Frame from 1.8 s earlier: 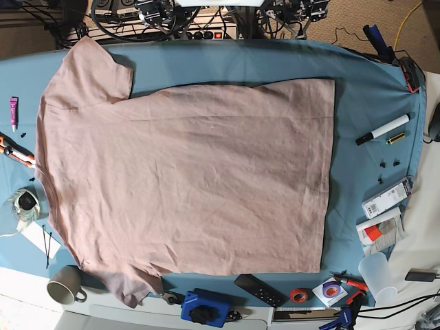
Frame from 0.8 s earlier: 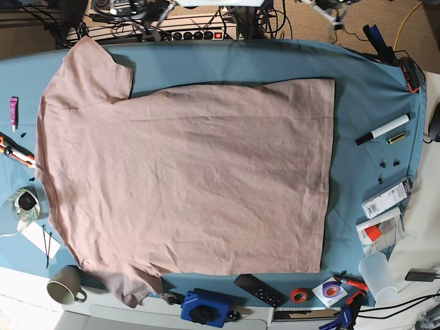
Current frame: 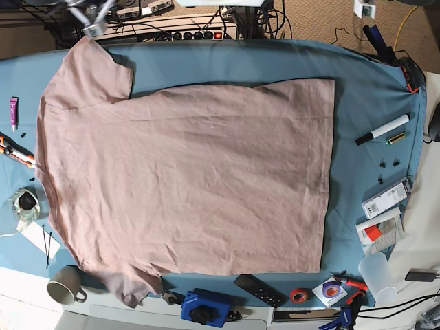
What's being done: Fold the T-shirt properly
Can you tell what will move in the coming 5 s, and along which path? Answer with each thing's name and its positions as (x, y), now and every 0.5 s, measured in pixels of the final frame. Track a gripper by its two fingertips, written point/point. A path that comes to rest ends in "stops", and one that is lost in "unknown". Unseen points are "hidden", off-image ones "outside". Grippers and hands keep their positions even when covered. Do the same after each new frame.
robot's left gripper: outside (355, 29)/(354, 29) (355, 28)/(354, 28) (355, 29)/(355, 29) (356, 36)/(355, 36) (356, 52)/(356, 52) (344, 93)/(334, 92) (335, 97)/(323, 97) (321, 94)/(311, 94) (312, 100)/(311, 100) (322, 93)/(322, 93)
robot's right gripper: outside (60, 51)/(59, 51) (62, 57)/(43, 61) (68, 61)/(55, 60) (74, 68)/(67, 64) (86, 64)/(81, 59) (86, 64)/(81, 59) (86, 63)/(81, 59) (86, 63)/(81, 59) (86, 61)/(84, 59) (71, 62)/(71, 62)

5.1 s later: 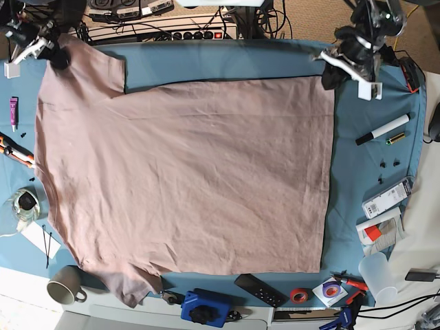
pink T-shirt: (177, 171) (175, 169) (175, 169) (175, 169) (178, 164) (183, 150) (189, 133) (188, 140) (188, 148) (188, 158) (188, 168)
robot's left gripper: (328, 89)/(327, 89) (337, 96)/(332, 96) (339, 99)/(327, 101) (317, 99)/(308, 102) (310, 97)/(310, 97) (333, 65)/(332, 65) (343, 50)/(342, 50) (348, 66)/(347, 66) (354, 86)/(353, 86) (341, 107)/(340, 107) (339, 130)/(338, 130)
robot's right gripper: (70, 58)/(70, 58) (70, 54)/(69, 54) (70, 54)/(69, 54) (70, 53)/(70, 53) (70, 54)/(70, 54) (58, 44)/(58, 44) (48, 39)/(48, 39) (46, 56)/(45, 56) (51, 68)/(50, 68) (48, 96)/(47, 96) (52, 124)/(51, 124)

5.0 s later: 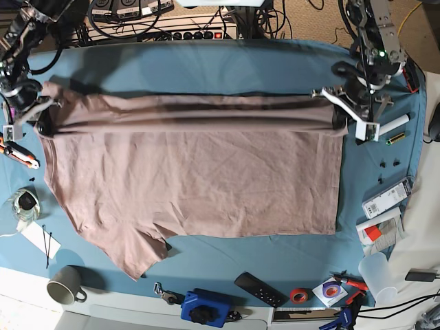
pink T-shirt: (188, 168) (188, 172) (188, 176) (187, 178) stops
robot's left gripper: (339, 130)/(338, 130) (341, 148)/(340, 148) (336, 170)/(335, 170) (335, 181)/(334, 181) (334, 180)/(330, 180) (333, 190)/(321, 190) (337, 152)/(324, 148) (332, 102)/(318, 96) (323, 103)/(309, 99) (333, 123)/(318, 119) (338, 142)/(320, 140)
robot's right gripper: (52, 124)/(51, 124) (57, 147)/(56, 147) (57, 159)/(57, 158) (63, 165)/(62, 165) (58, 179)/(55, 179) (51, 190)/(42, 187) (23, 157)/(14, 154) (36, 142)/(26, 137) (55, 128)/(47, 123) (63, 130)/(57, 125) (64, 130)/(57, 125)

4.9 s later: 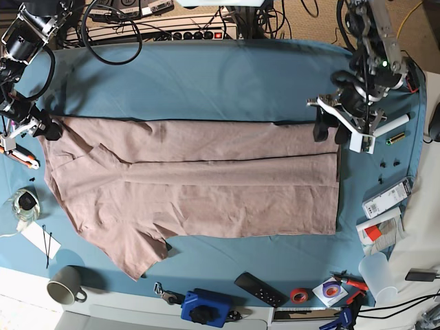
pink T-shirt: (187, 180) (187, 180) (187, 174) (187, 166) (189, 148) (194, 127) stops
robot's left gripper: (336, 144)/(317, 142) (340, 140)/(323, 142) (319, 144)/(318, 144) (318, 132)/(317, 132) (330, 106)/(328, 106) (336, 83)/(335, 83) (340, 86)/(326, 85) (353, 119)/(337, 117) (335, 135)/(318, 132) stops
robot's right gripper: (64, 130)/(57, 125) (64, 130)/(57, 125) (61, 125)/(60, 125) (59, 126)/(58, 125) (45, 106)/(44, 106) (56, 77)/(55, 77) (60, 82)/(58, 80) (7, 122)/(5, 120) (25, 167)/(22, 165) (63, 197)/(57, 197) (79, 180)/(74, 180)

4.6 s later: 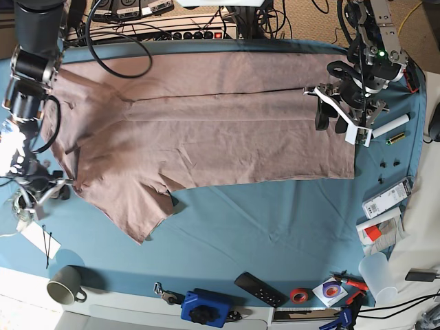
robot's left gripper: (335, 133)/(317, 130) (335, 133)/(317, 130) (335, 133)/(317, 130) (335, 133)/(317, 130) (335, 133)/(317, 130) (335, 133)/(317, 130) (335, 133)/(317, 130) (335, 133)/(317, 130) (340, 152)/(322, 149) (361, 167)/(345, 164) (348, 173)/(334, 172)
robot's right gripper: (72, 191)/(67, 190) (79, 177)/(73, 177) (79, 170)/(78, 170) (72, 156)/(71, 156) (68, 123)/(67, 124) (69, 131)/(62, 134) (53, 184)/(45, 184) (104, 185)/(96, 184) (108, 183)/(100, 183) stops

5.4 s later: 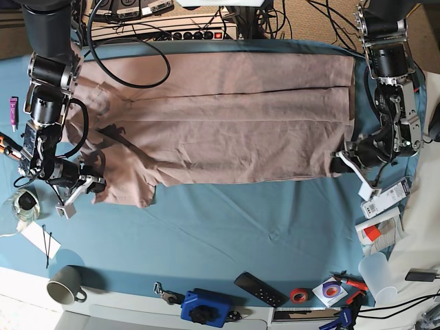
pink T-shirt: (197, 120) (195, 121) (193, 121) (193, 115) (191, 104) (188, 95) (186, 92) stops
robot's left gripper: (332, 167)/(331, 167) (327, 167)/(326, 167) (332, 166)/(331, 166) (337, 150)/(336, 150) (352, 130)/(351, 130) (349, 112)/(348, 112) (348, 105)/(347, 105) (348, 91)/(346, 91) (358, 102)/(342, 97) (350, 90)/(337, 88) (326, 90)/(324, 90)
robot's right gripper: (106, 178)/(105, 178) (104, 199)/(103, 199) (81, 188)/(80, 188) (70, 167)/(69, 167) (63, 154)/(63, 154) (51, 129)/(51, 129) (58, 94)/(57, 94) (58, 89)/(58, 89) stops

